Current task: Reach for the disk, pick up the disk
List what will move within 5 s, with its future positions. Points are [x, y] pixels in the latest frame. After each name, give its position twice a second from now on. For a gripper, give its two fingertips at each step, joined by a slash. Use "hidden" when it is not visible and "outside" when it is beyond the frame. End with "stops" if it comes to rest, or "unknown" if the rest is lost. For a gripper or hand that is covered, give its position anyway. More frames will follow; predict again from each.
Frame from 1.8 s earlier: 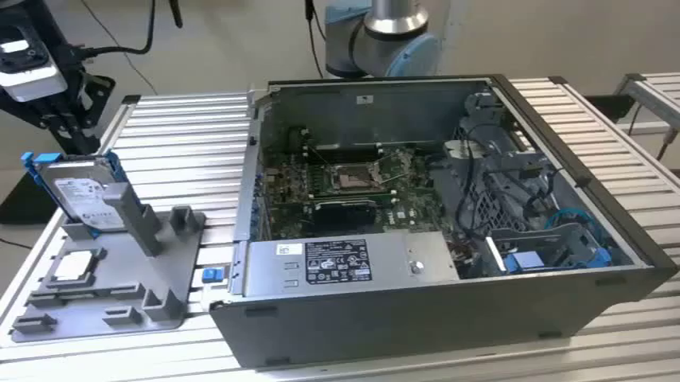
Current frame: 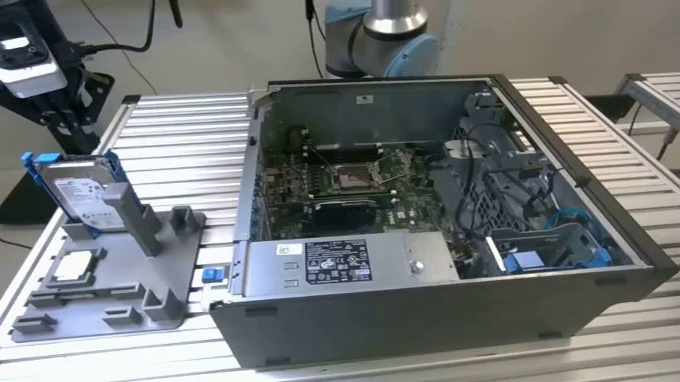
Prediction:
gripper: [89, 151]/[89, 151] [76, 148]/[76, 148] [58, 150]/[58, 150] [46, 151]/[46, 151] [39, 152]/[39, 152] stops

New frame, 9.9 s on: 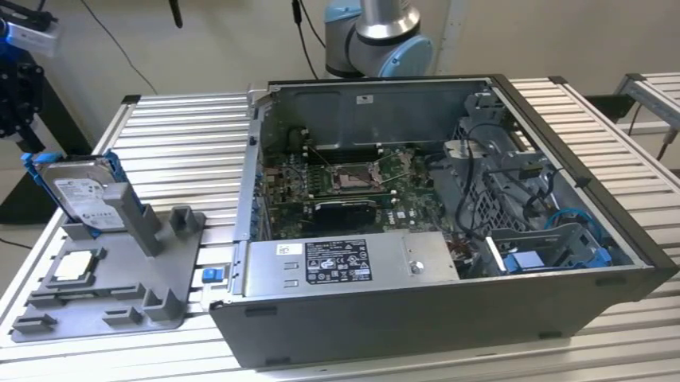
gripper: [32, 156]/[32, 156] [33, 157]/[33, 157] [50, 129]/[1, 171] [52, 130]/[3, 172] [56, 133]/[8, 175] [61, 138]/[17, 180] [63, 143]/[24, 185] [65, 148]/[30, 190] [68, 152]/[35, 194] [68, 157]/[37, 199] [70, 159]/[42, 201]

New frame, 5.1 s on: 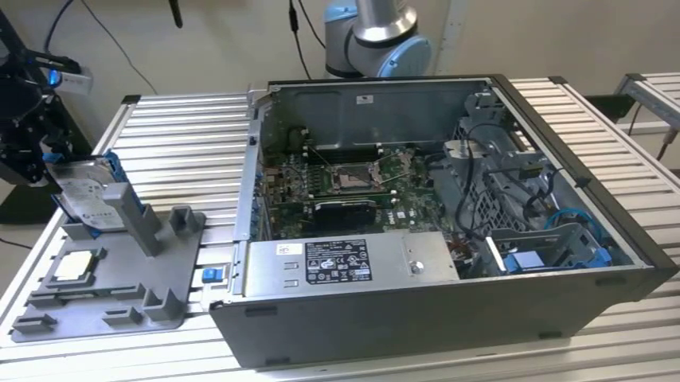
gripper: [71, 160]/[43, 202] [74, 164]/[48, 206] [78, 167]/[52, 209] [80, 170]/[55, 212] [81, 170]/[57, 212] [82, 171]/[58, 213] [82, 171]/[58, 214] [75, 197]/[75, 197] stops

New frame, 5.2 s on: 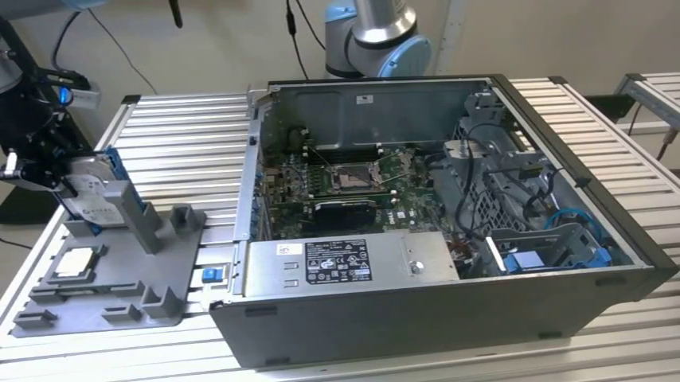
hard disk in blue caddy: [89, 189] [89, 189] [88, 188] [86, 186] [84, 183] [82, 180] [79, 176] [76, 171] [73, 165] [70, 159] [67, 154]
gripper: [73, 194]/[73, 194] [72, 194]/[72, 194] [72, 193]/[72, 193] [69, 191]/[69, 191] [66, 188]/[66, 188] [63, 185]/[63, 185] [60, 182]/[60, 182] [55, 176]/[55, 176] [49, 169]/[49, 169] [44, 163]/[44, 163] [40, 157]/[40, 157]

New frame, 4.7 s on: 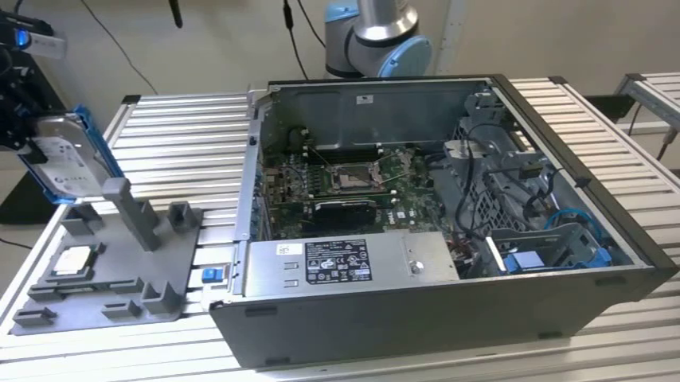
hard disk in blue caddy: [69, 157] [66, 152] [63, 147] [61, 144] [61, 143] [60, 141] [58, 138] [56, 134] [53, 129] [47, 119] [42, 110]
gripper: [42, 160]/[42, 160] [38, 155]/[38, 155] [35, 151]/[35, 151] [33, 148]/[33, 148] [32, 147]/[32, 147] [31, 147]/[31, 147] [28, 143]/[28, 143] [24, 138]/[24, 138] [23, 135]/[23, 135] [15, 125]/[15, 125] [13, 117]/[13, 117]

